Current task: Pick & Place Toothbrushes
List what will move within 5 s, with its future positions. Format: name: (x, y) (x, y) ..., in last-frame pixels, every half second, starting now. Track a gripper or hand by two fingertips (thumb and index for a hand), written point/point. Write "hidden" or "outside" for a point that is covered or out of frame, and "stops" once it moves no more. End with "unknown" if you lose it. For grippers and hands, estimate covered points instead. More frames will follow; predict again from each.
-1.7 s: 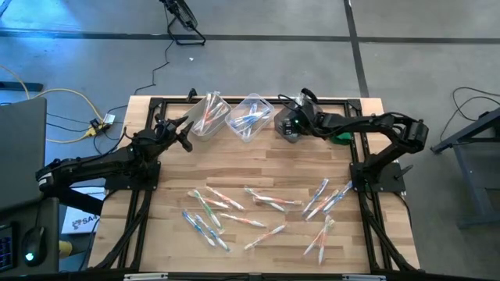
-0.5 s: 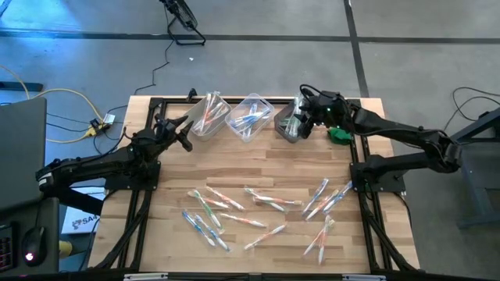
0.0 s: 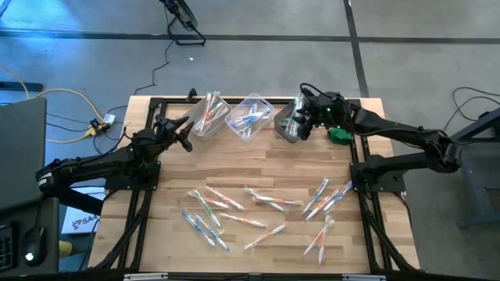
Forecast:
robot's right gripper: (292, 118)/(296, 112) (292, 114)/(293, 113) (285, 127)/(285, 126) (282, 153)/(282, 152) (287, 173)/(287, 171) (298, 193)/(299, 185) (295, 205)/(296, 197) (295, 206)/(296, 198) (293, 207)/(293, 199) (292, 207)/(293, 199) (293, 202)/(293, 200)

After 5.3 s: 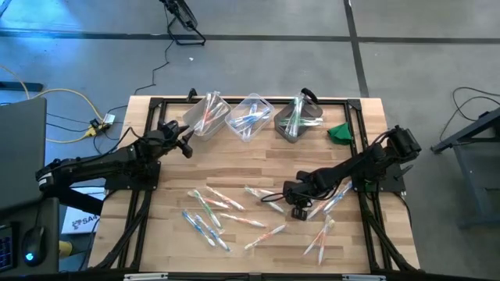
orange wrapped toothbrush: (279, 197) (279, 194) (279, 175) (275, 157) (270, 139) (266, 128) (261, 127) (256, 126) (255, 120) (255, 117) (255, 116)
robot's left gripper: (190, 126)/(194, 131) (190, 126)/(194, 131) (190, 126)/(194, 130) (193, 128)/(197, 132) (198, 123)/(201, 128) (196, 120)/(199, 125) (199, 118)/(202, 123) (208, 117)/(211, 122) (229, 114)/(232, 119) (227, 108)/(229, 112) (228, 108)/(230, 113)
robot's right gripper: (293, 202)/(293, 201) (290, 197)/(290, 197) (290, 181)/(290, 180) (289, 164)/(289, 164) (279, 145)/(279, 145) (275, 133)/(275, 133) (270, 131)/(270, 130) (263, 130)/(263, 129) (262, 125)/(262, 125) stops

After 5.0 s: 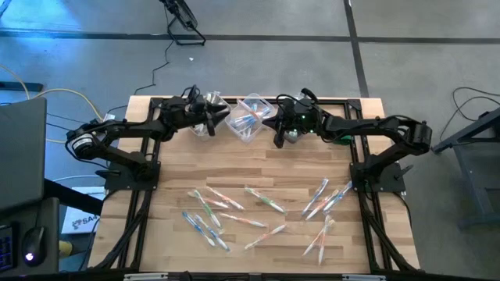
orange wrapped toothbrush: (255, 116) (255, 116) (255, 116) (256, 116) (256, 116) (256, 116) (256, 115) (255, 114) (244, 106) (228, 100) (215, 104)
robot's left gripper: (228, 108)/(230, 113) (240, 107)/(242, 117) (253, 104)/(254, 114) (254, 106)/(255, 113) (254, 109)/(254, 111) (254, 109)/(254, 111) (254, 110)/(254, 112) (254, 110)/(254, 111) (245, 102)/(245, 103) (229, 97)/(230, 98) (204, 96)/(205, 97)
robot's right gripper: (262, 122)/(262, 122) (262, 122)/(262, 122) (263, 123)/(263, 122) (263, 122)/(263, 122) (263, 122)/(263, 122) (263, 122)/(263, 122) (262, 126)/(263, 124) (268, 127)/(270, 120) (282, 130)/(285, 124) stops

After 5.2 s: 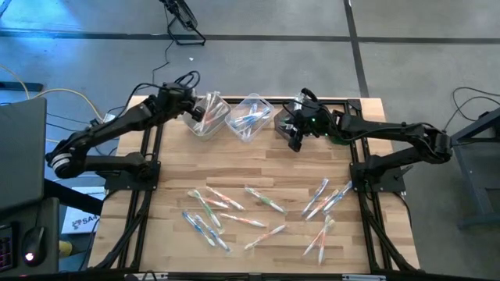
robot's left gripper: (195, 96)/(196, 97) (196, 106)/(197, 107) (198, 107)/(200, 108) (198, 104)/(205, 108) (201, 97)/(208, 101) (203, 100)/(209, 105) (203, 107)/(209, 112) (200, 111)/(206, 116) (196, 109)/(202, 114) (203, 123)/(207, 129) (204, 118)/(208, 125)

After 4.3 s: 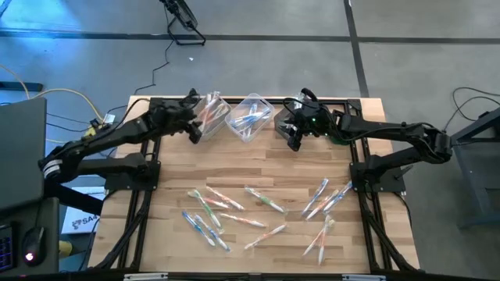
robot's right gripper: (281, 129)/(284, 123) (281, 129)/(284, 123) (281, 129)/(284, 123) (279, 133)/(282, 127) (290, 166)/(292, 160) (305, 186)/(306, 180) (311, 195)/(311, 188) (316, 196)/(316, 189) (316, 202)/(316, 193) stops

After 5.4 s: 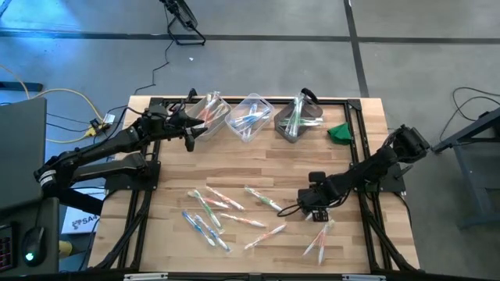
blue wrapped toothbrush: (316, 196) (317, 196) (317, 196) (309, 183) (299, 173) (285, 156) (273, 137) (265, 124) (253, 119) (249, 120) (247, 122)
hand on the right: outside outside outside outside outside outside outside outside (262, 276)/(287, 267) (264, 268)/(289, 260) (267, 264)/(293, 258)
robot's right gripper: (313, 202)/(312, 196) (311, 200)/(311, 199) (309, 197)/(309, 197) (302, 182)/(302, 182) (294, 174)/(294, 173) (277, 157)/(277, 157) (266, 134)/(267, 134) (255, 124)/(255, 124) (244, 112)/(244, 112) (245, 115)/(245, 115) (250, 117)/(250, 116)

